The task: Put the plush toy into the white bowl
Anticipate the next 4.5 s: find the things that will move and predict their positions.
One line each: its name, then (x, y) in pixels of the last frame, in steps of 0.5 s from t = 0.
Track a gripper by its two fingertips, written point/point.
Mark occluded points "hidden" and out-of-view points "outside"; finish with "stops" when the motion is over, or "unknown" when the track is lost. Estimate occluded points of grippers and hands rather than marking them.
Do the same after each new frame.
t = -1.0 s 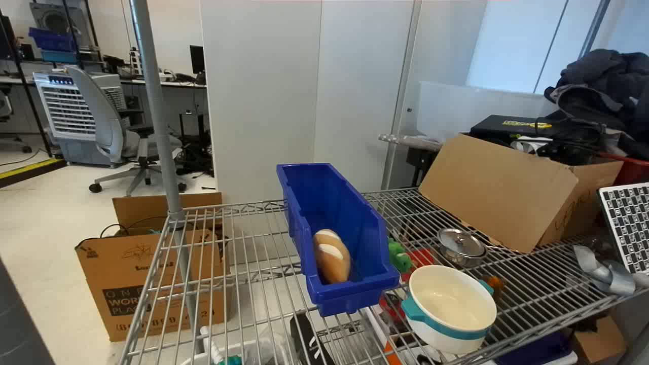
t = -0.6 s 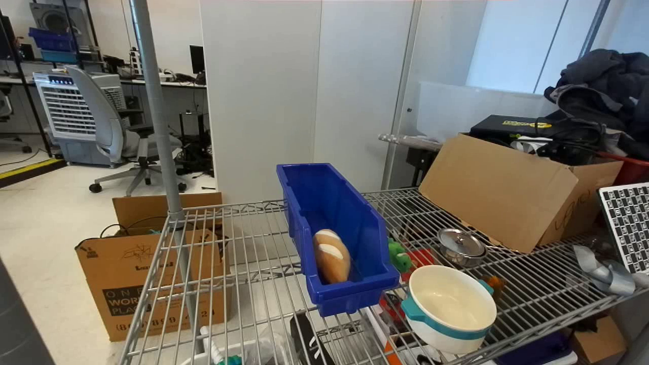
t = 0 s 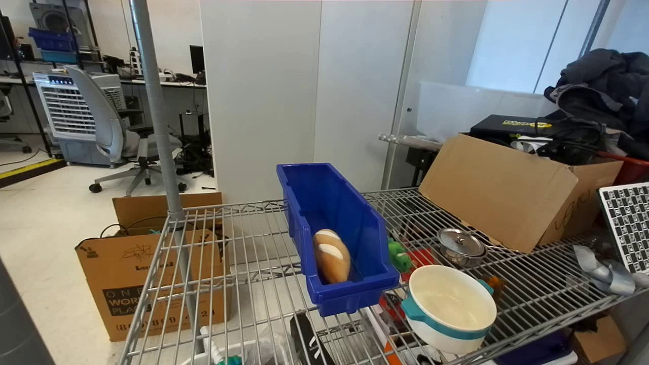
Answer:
brown plush toy: (493, 287) (493, 287) (493, 287) (493, 287) (493, 287) (488, 281) (486, 251) (459, 263) (461, 300) (459, 312)
gripper: outside outside/(647, 207) (603, 274)/(535, 258) (548, 284)/(491, 268) (510, 291)/(473, 281) (493, 283)/(482, 280) (486, 243)/(476, 241) (460, 261)/(450, 259) (462, 301)/(452, 300) (465, 303)/(440, 301)

